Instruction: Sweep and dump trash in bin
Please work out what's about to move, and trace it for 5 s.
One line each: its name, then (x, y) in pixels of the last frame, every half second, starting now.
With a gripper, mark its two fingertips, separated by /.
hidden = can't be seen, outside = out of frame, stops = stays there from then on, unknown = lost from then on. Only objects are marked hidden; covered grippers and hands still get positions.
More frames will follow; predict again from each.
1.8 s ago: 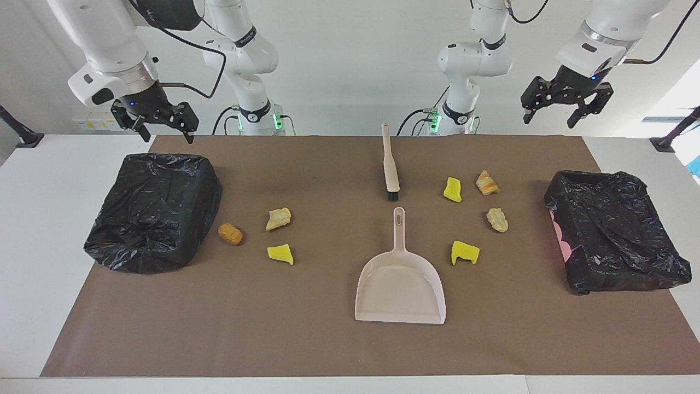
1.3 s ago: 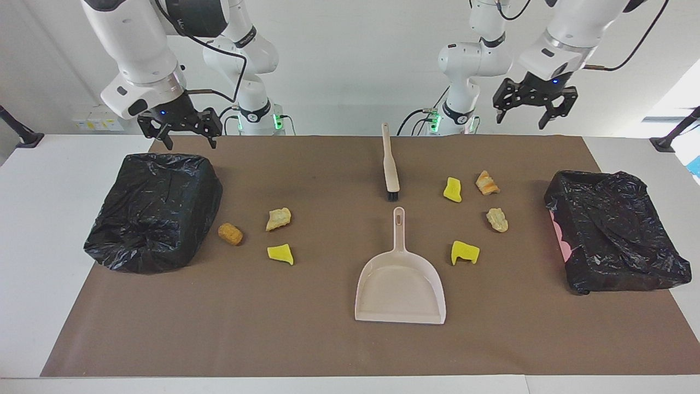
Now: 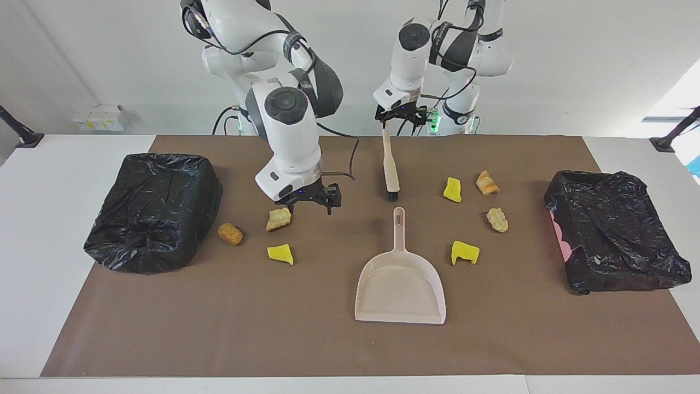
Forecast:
beige dustpan: (400, 281) (400, 281) (400, 281) (400, 281) (400, 281) (400, 281) (400, 281) (398, 281) (389, 276) (379, 271) (368, 256)
beige hand brush: (389, 164) (389, 164) (390, 164) (408, 162) (426, 161) (463, 160) (488, 157) (498, 157) (483, 169) (467, 181) (460, 183)
yellow sponge chunk: (453, 189) (453, 189) (453, 189) (453, 189) (453, 189) (453, 189) (453, 189) (452, 189) (448, 190) (443, 191) (436, 193)
orange croissant piece: (487, 183) (487, 183) (487, 183) (487, 183) (487, 183) (487, 183) (487, 183) (486, 183) (474, 192) (461, 201) (451, 206)
robot's left gripper: (384, 127)/(411, 130) (377, 136)/(401, 138) (381, 139)/(395, 140) (383, 139)/(390, 140) (405, 128)/(413, 128) (443, 132)/(450, 129) (461, 134)/(467, 130) (467, 140)/(472, 135) (457, 155)/(462, 150) (441, 159)/(447, 156) (439, 159)/(445, 157)
robot's right gripper: (294, 211)/(328, 213) (339, 223)/(371, 227) (375, 224)/(405, 230) (380, 227)/(408, 232) (380, 231)/(403, 235) (377, 234)/(400, 237) (379, 236)/(398, 237) (382, 236)/(395, 236) (381, 235)/(392, 235) (353, 225)/(363, 222) (326, 226)/(333, 218)

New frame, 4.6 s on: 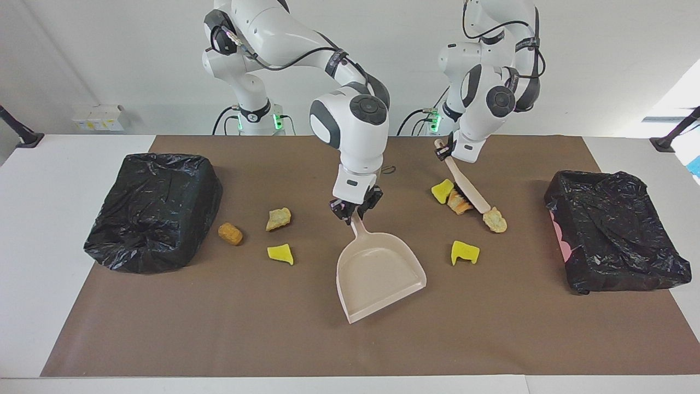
beige dustpan: (377, 270) (366, 252) (355, 220) (361, 210) stops
beige hand brush: (465, 183) (459, 182) (459, 172) (451, 182) (421, 188) (392, 187) (387, 186) (417, 188) (481, 202) (508, 203) (485, 205)
yellow sponge chunk: (442, 192) (435, 193) (435, 193) (431, 197) (403, 200) (375, 203) (368, 205) stops
orange croissant piece: (459, 202) (451, 207) (451, 207) (449, 209) (416, 213) (390, 214) (382, 213) stops
pale bread piece: (494, 220) (493, 221) (493, 221) (493, 221) (493, 221) (493, 221) (493, 221) (493, 221) (493, 221) (492, 220) (474, 220)
robot's left gripper: (441, 159)/(447, 156) (439, 156)/(446, 153) (431, 147)/(437, 143) (424, 161)/(429, 157) (411, 163)/(419, 163) (389, 159)/(396, 160) (381, 157)/(389, 158) (412, 155)/(420, 156) (466, 169)/(474, 168) (492, 172)/(500, 170) (469, 176)/(477, 175)
robot's right gripper: (347, 223)/(357, 219) (322, 226)/(328, 218) (314, 215)/(314, 205) (323, 208)/(321, 200) stops

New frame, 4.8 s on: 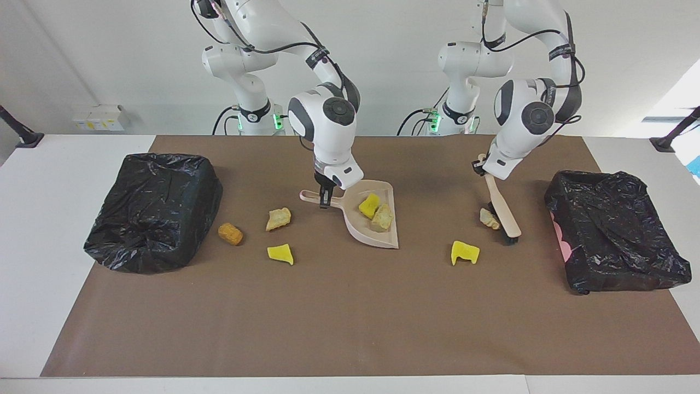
beige hand brush: (501, 204) (458, 208) (413, 199) (381, 190) (396, 198) (431, 231) (442, 245) (429, 238) (406, 221) (402, 218) (413, 225)
orange croissant piece: (383, 211) (383, 211) (371, 210) (362, 208) (365, 209) (365, 210) (365, 210) (365, 210) (368, 206) (372, 199) (372, 198)
pale bread piece: (489, 219) (448, 222) (401, 217) (370, 214) (378, 216) (382, 219) (381, 220) (381, 219) (372, 217) (358, 217) (358, 218)
notched yellow sponge piece: (465, 253) (453, 256) (432, 256) (420, 256) (420, 256) (419, 256) (419, 255) (405, 241) (388, 218) (382, 205) (382, 204)
robot's left gripper: (481, 174)/(489, 173) (447, 180)/(455, 179) (405, 174)/(412, 174) (378, 163)/(385, 164) (392, 165)/(400, 166) (439, 199)/(447, 201) (470, 222)/(478, 226) (452, 208)/(459, 213) (418, 187)/(425, 191) (410, 182)/(417, 184) (407, 191)/(415, 192)

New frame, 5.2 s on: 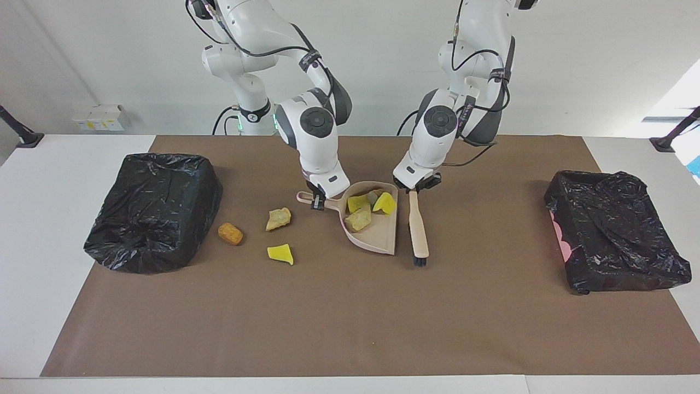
beige dustpan: (364, 216) (361, 216) (333, 217) (268, 220) (194, 220) (144, 198) (125, 183) (125, 184) (113, 172) (116, 170) (112, 164)
beige hand brush: (417, 225) (421, 222) (421, 216) (399, 190) (388, 168) (389, 163) stops
yellow sponge chunk: (359, 204) (353, 205) (326, 206) (262, 207) (191, 206) (138, 186) (119, 171) (125, 173) (127, 169) (148, 180) (141, 181)
orange croissant piece: (374, 197) (371, 196) (348, 193) (289, 196) (221, 197) (169, 177) (150, 164) (155, 169) (150, 166) (165, 177) (162, 178)
pale bread piece: (360, 219) (354, 221) (327, 224) (261, 227) (186, 225) (133, 204) (115, 189) (126, 193) (151, 199) (155, 199) (148, 198)
notched yellow sponge piece: (384, 204) (379, 201) (353, 201) (289, 206) (215, 207) (164, 186) (149, 174) (158, 183) (178, 191) stops
robot's left gripper: (408, 192)/(416, 192) (408, 190)/(416, 189) (409, 186)/(416, 185) (384, 161)/(392, 160) (379, 140)/(386, 140) (379, 138)/(385, 138) (378, 138)/(386, 138) (370, 140)/(395, 142) (402, 160)/(433, 164) (474, 160)/(513, 164) (526, 132)/(568, 137)
robot's right gripper: (320, 209)/(323, 201) (314, 217)/(316, 208) (286, 219)/(288, 209) (222, 219)/(226, 209) (139, 211)/(145, 201) (85, 187)/(91, 178) (51, 162)/(57, 152) (67, 160)/(74, 151) (49, 138)/(57, 130) (55, 135)/(63, 127) (41, 122)/(51, 114)

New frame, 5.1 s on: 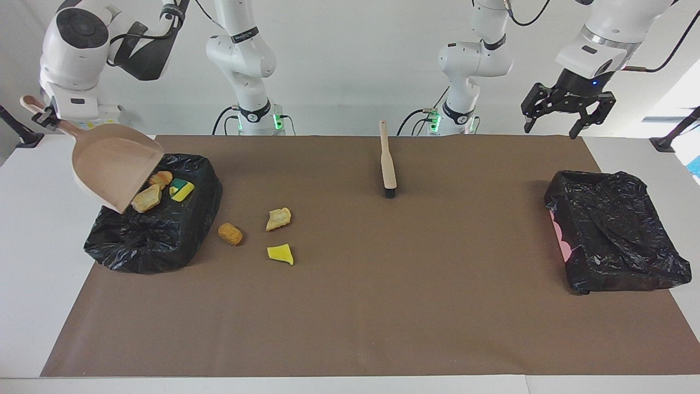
beige dustpan: (110, 163) (171, 183) (233, 210) (285, 235) (323, 247) (362, 258) (375, 265) (378, 269) stops
robot's left gripper: (529, 130)/(571, 135) (529, 129)/(571, 134) (525, 124)/(567, 130) (526, 124)/(569, 130) (530, 124)/(572, 130) (530, 124)/(572, 130) (530, 124)/(572, 130) (530, 124)/(572, 130) (525, 124)/(567, 129) (470, 156)/(508, 162) (407, 185)/(441, 190)
robot's right gripper: (50, 127)/(59, 119) (116, 155)/(124, 147) (187, 180)/(195, 172) (251, 195)/(261, 190) (304, 200)/(314, 198) (354, 211)/(364, 211) (373, 224)/(383, 224) (364, 218)/(394, 217) (370, 181)/(399, 179) (371, 159)/(398, 158) (372, 146)/(396, 145)

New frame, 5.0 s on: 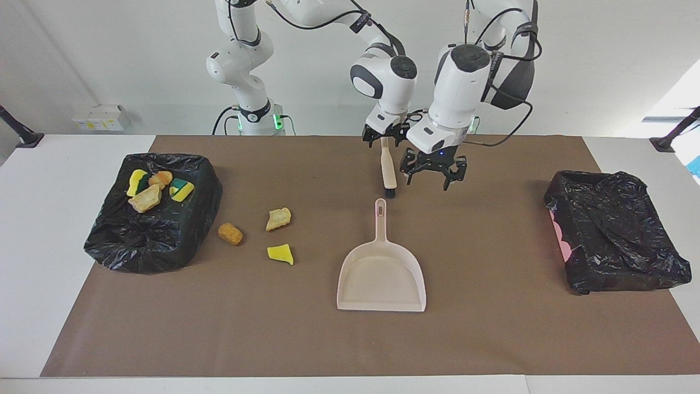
beige dustpan: (381, 273) (381, 273) (381, 273) (381, 273) (376, 275) (390, 267) (382, 253) (374, 240) (366, 227) stops
beige hand brush: (387, 162) hidden hidden hidden hidden (349, 165) (304, 182) (259, 200) (216, 217) (226, 219) (236, 222)
brown nugget: (230, 233) (230, 233) (230, 233) (230, 233) (230, 233) (230, 233) (230, 233) (230, 233) (231, 233) (248, 232) (266, 231)
robot's left gripper: (410, 183)/(444, 188) (376, 207)/(407, 210) (368, 218)/(398, 221) (375, 222)/(387, 223) (380, 223)/(390, 224) (412, 213)/(422, 217) (431, 209)/(438, 216) (429, 206)/(434, 214) (412, 202)/(415, 210) (415, 198)/(418, 206) (416, 193)/(421, 205)
robot's right gripper: (372, 146)/(396, 145) (376, 144)/(394, 144) (375, 143)/(391, 143) (380, 141)/(387, 142) (372, 140)/(380, 140) (348, 139)/(356, 140) (302, 155)/(310, 156) (240, 176)/(249, 178) (222, 187)/(230, 189) (238, 191)/(246, 192) (260, 187)/(269, 188)

